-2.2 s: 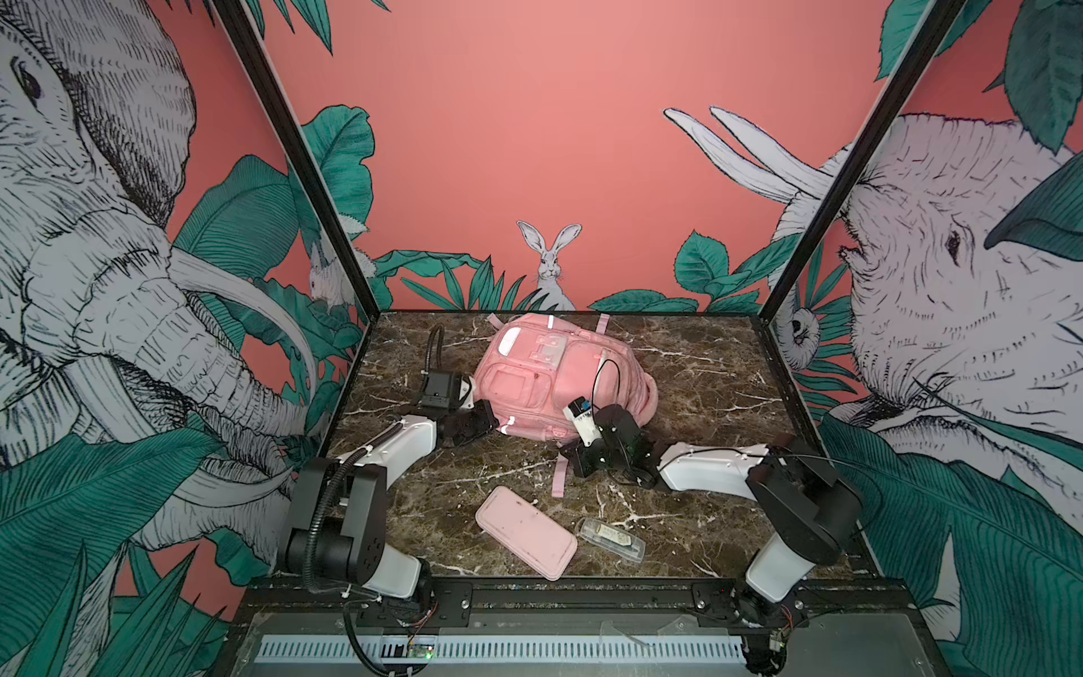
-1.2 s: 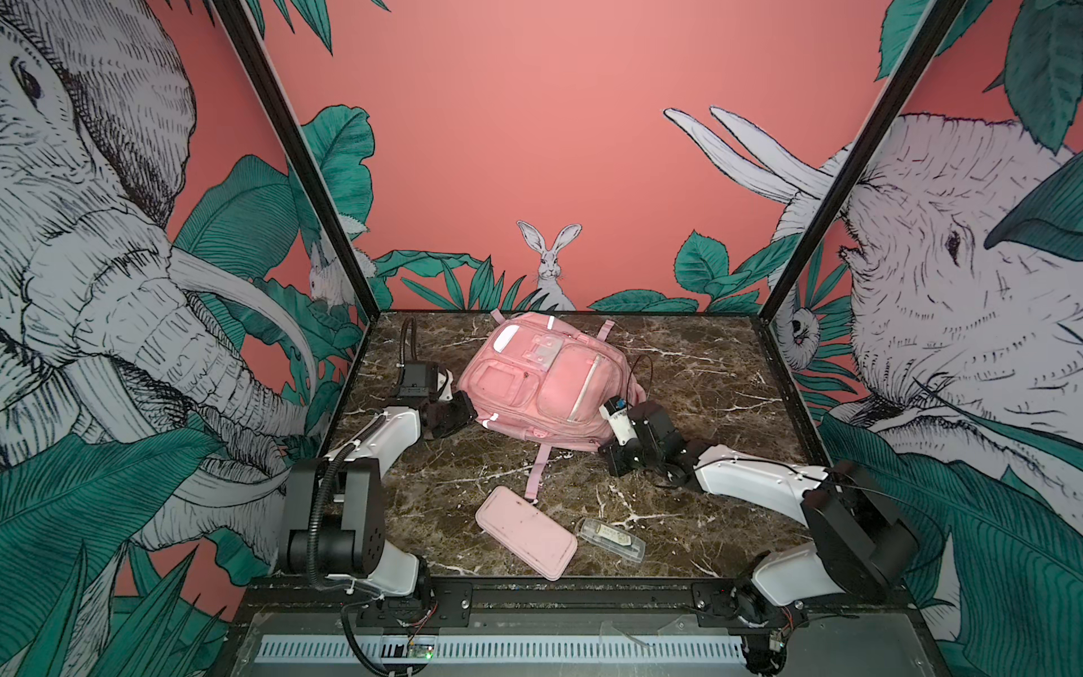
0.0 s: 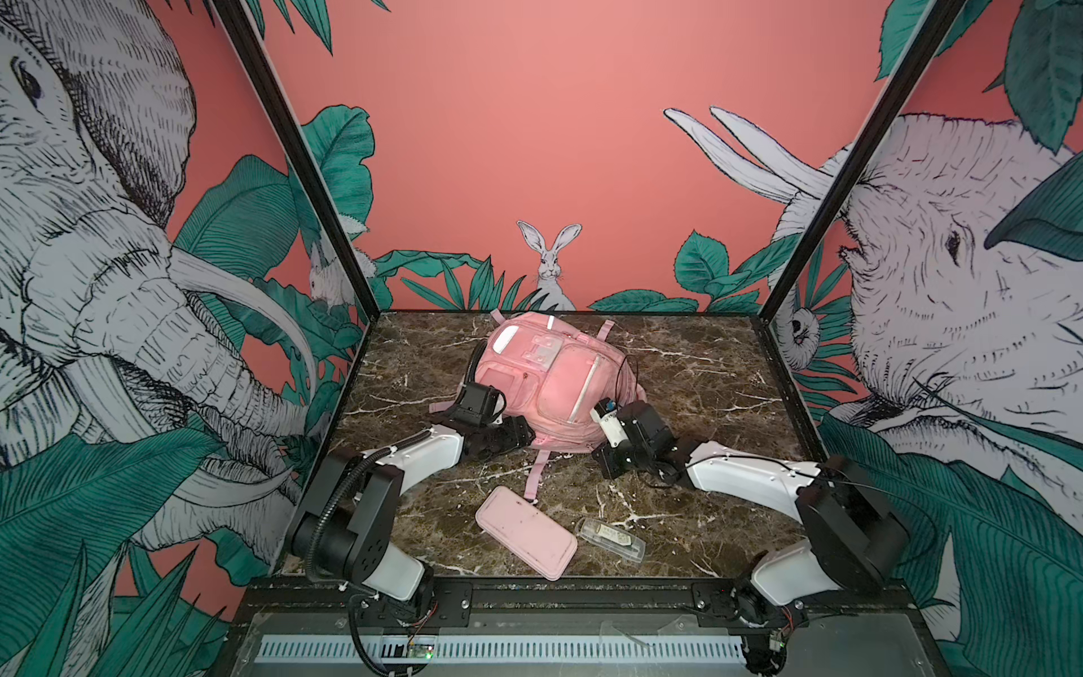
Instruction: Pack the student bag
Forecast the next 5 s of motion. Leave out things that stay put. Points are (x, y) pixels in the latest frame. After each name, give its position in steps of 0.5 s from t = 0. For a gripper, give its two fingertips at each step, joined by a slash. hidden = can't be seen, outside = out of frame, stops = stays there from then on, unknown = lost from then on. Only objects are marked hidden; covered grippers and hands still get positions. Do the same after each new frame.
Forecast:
left gripper: (533, 432)/(531, 440) (525, 430)/(523, 438) (509, 424)/(507, 432) (497, 421)/(495, 429) (510, 426)/(508, 435) (523, 432)/(521, 440) (526, 432)/(525, 441) (530, 433)/(528, 442) (511, 423)/(509, 432) (509, 421)/(508, 430) (505, 403)/(503, 411)
right gripper: (594, 450)/(599, 457) (596, 452)/(601, 459) (609, 450)/(614, 457) (619, 444)/(624, 450) (616, 444)/(621, 451) (613, 445)/(618, 452) (609, 449)/(614, 455) (606, 452)/(611, 459) (604, 452)/(609, 459) (613, 442)/(618, 449) (580, 446)/(585, 453)

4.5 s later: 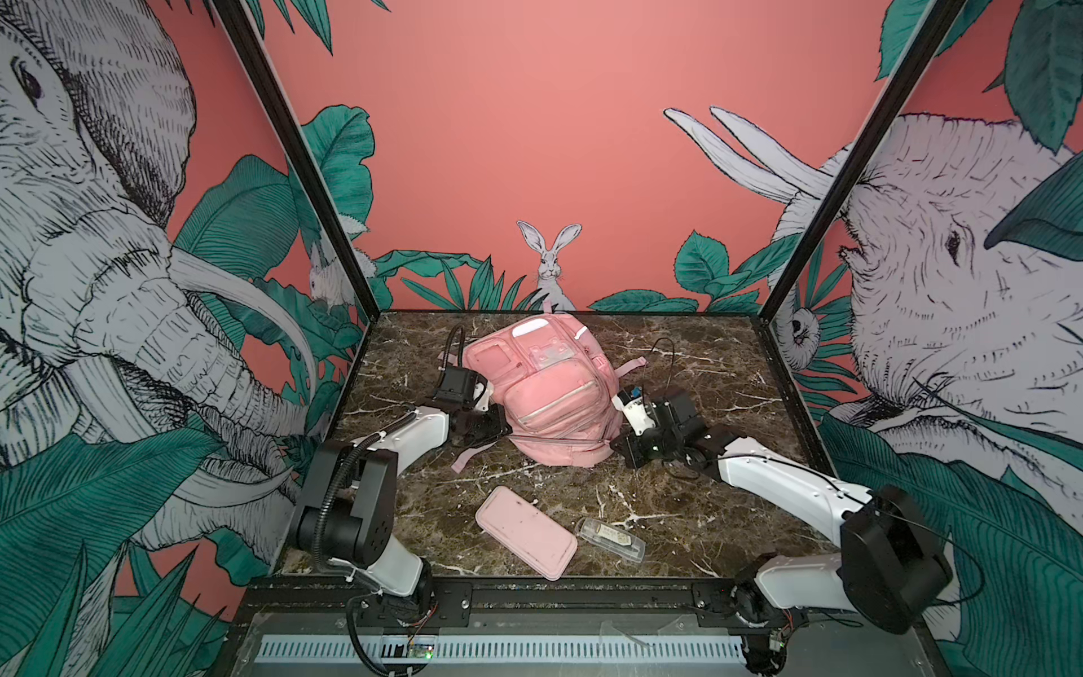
pink backpack: (543, 388) (548, 385) (554, 383) (565, 384) (565, 385) (563, 386) stops
left gripper: (509, 421)/(508, 430) (505, 403)/(503, 411) (502, 387)/(500, 395) (504, 389)/(503, 398) (506, 417)/(504, 426) (509, 421)/(507, 430) (499, 419)/(497, 427) (488, 413)/(486, 422) (497, 409)/(495, 419) (509, 411)/(507, 421) (521, 414)/(519, 424)
right gripper: (613, 442)/(618, 449) (580, 446)/(585, 453) (550, 451)/(555, 457) (537, 451)/(542, 458) (532, 448)/(537, 455) (536, 447)/(541, 454) (567, 446)/(572, 453) (599, 440)/(604, 447) (594, 444)/(599, 451) (586, 447)/(591, 454) (577, 449)/(582, 456)

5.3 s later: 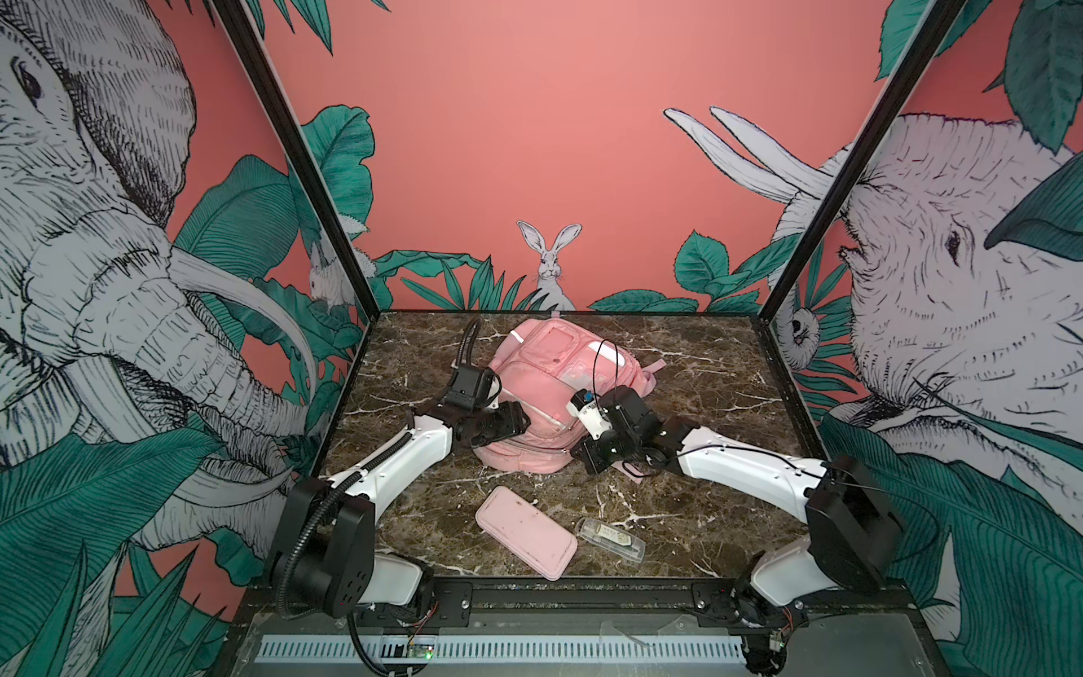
pink backpack: (557, 393) (557, 393) (557, 393) (556, 393) (556, 393) (555, 393) (555, 393) (556, 393) (558, 393) (571, 390) (579, 388)
left gripper: (528, 416)/(526, 427) (533, 408)/(530, 418) (533, 413)/(530, 421) (527, 412)/(524, 421) (521, 412)/(519, 420) (516, 411)/(514, 420) (516, 411)/(514, 420) (517, 413)/(516, 421) (521, 415)/(520, 423) (544, 416)/(542, 424) (559, 416)/(558, 425)
right gripper: (572, 450)/(577, 457) (567, 450)/(572, 457) (565, 450)/(570, 457) (577, 449)/(582, 456) (589, 448)/(594, 455) (603, 445)/(608, 451) (617, 433)/(622, 440) (626, 427)/(631, 433) (638, 426)/(642, 432) (627, 435)/(631, 442) (627, 424)/(631, 430)

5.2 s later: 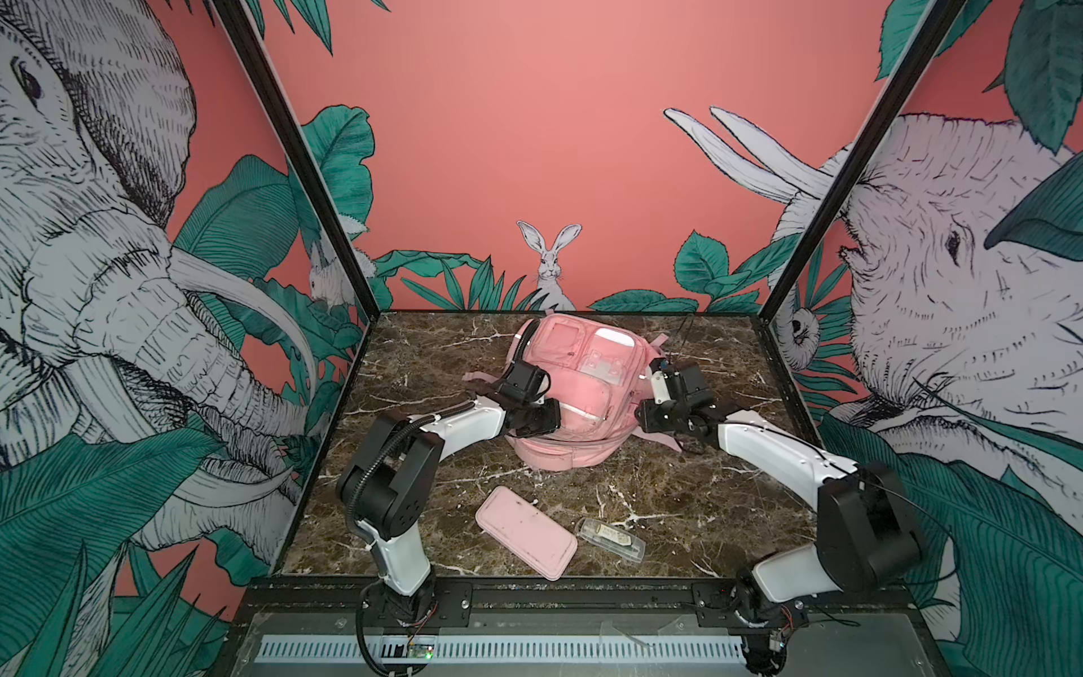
pink backpack: (579, 388) (563, 392) (553, 394) (554, 394) (555, 394) stops
left gripper: (560, 416)/(558, 425) (538, 414)/(536, 423) (524, 412)/(522, 420) stops
right gripper: (636, 411)/(640, 418) (619, 412)/(624, 419) (606, 416)/(611, 423) (601, 423)/(606, 430) (604, 425)/(609, 432) (607, 426)/(612, 433) (607, 433)/(613, 440) stops

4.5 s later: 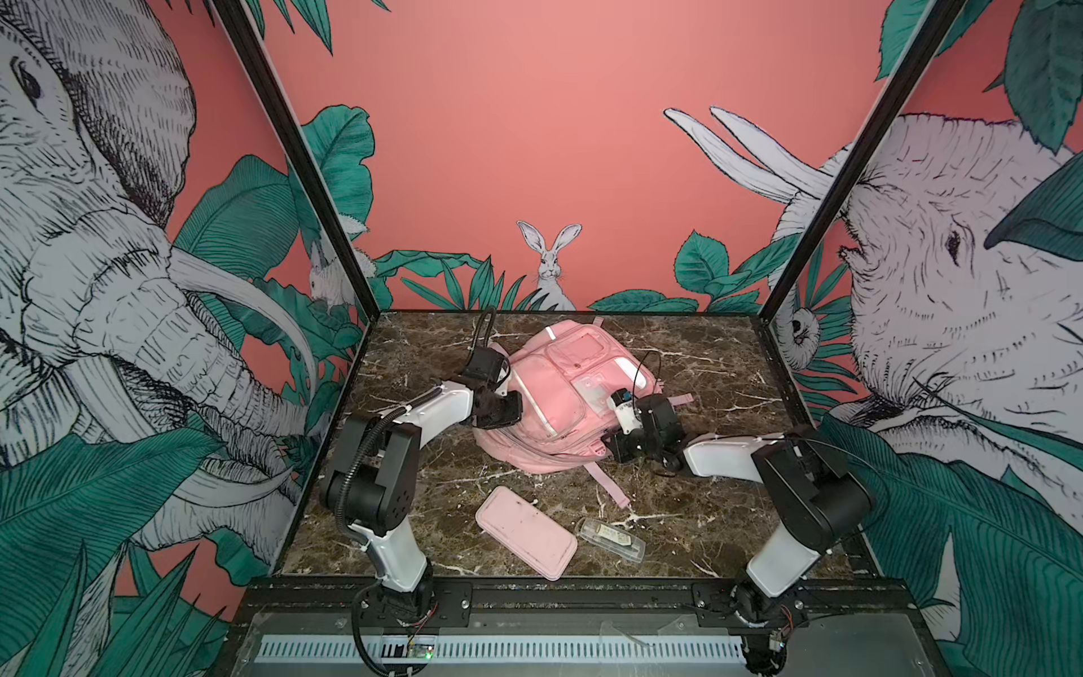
pink backpack: (563, 396) (563, 396) (563, 396) (565, 398) (569, 398) (580, 394) (597, 388) (592, 391) stops
left gripper: (523, 408)/(521, 416) (523, 408)/(521, 416) (522, 408)/(521, 416) (520, 405)/(518, 414) (519, 401)/(517, 409) (533, 394)/(531, 402) (562, 383)/(560, 391) (553, 390)/(550, 399) (552, 399)/(548, 410) (578, 398)/(574, 410) (535, 372)/(531, 383)
right gripper: (602, 438)/(607, 445) (605, 438)/(610, 445) (605, 438)/(610, 445) (588, 441)/(593, 448) (555, 453)/(560, 460) (558, 446)/(563, 453) (572, 435)/(577, 442) (552, 428)/(557, 435) (564, 428)/(570, 435) (605, 424)/(610, 431) (618, 425)/(623, 432)

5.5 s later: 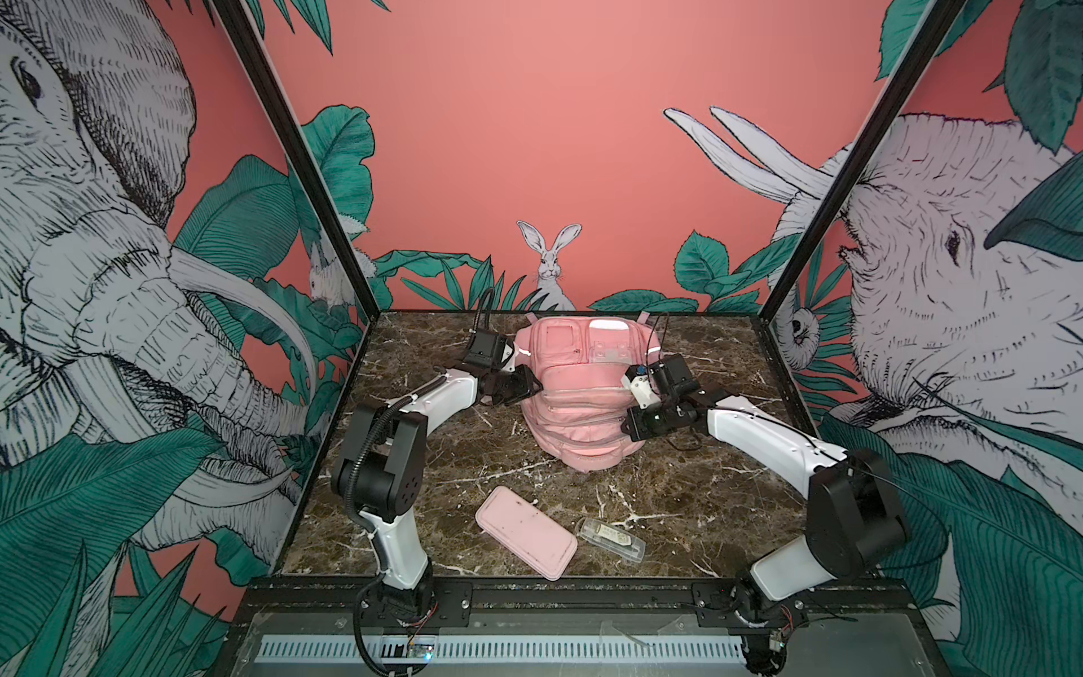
pink backpack: (585, 388) (585, 388) (588, 389) (591, 390) (591, 392) (578, 395) (560, 389) (552, 378) (566, 374) (572, 374) (577, 374)
left gripper: (541, 383)/(538, 391) (538, 391)/(536, 399) (539, 388)/(536, 397) (539, 386)/(536, 394) (538, 385)/(535, 394) (529, 395)/(525, 404) (528, 407)/(523, 417) (545, 413)/(540, 423) (558, 405)/(553, 415) (562, 405)/(557, 415) (523, 391)/(518, 403)
right gripper: (621, 425)/(626, 432) (623, 425)/(628, 432) (606, 429)/(612, 436) (590, 434)/(595, 441) (562, 436)/(567, 443) (549, 433)/(554, 440) (565, 429)/(570, 435) (584, 425)/(589, 432) (570, 428)/(575, 435) (580, 431)/(585, 438) (597, 430)/(602, 437)

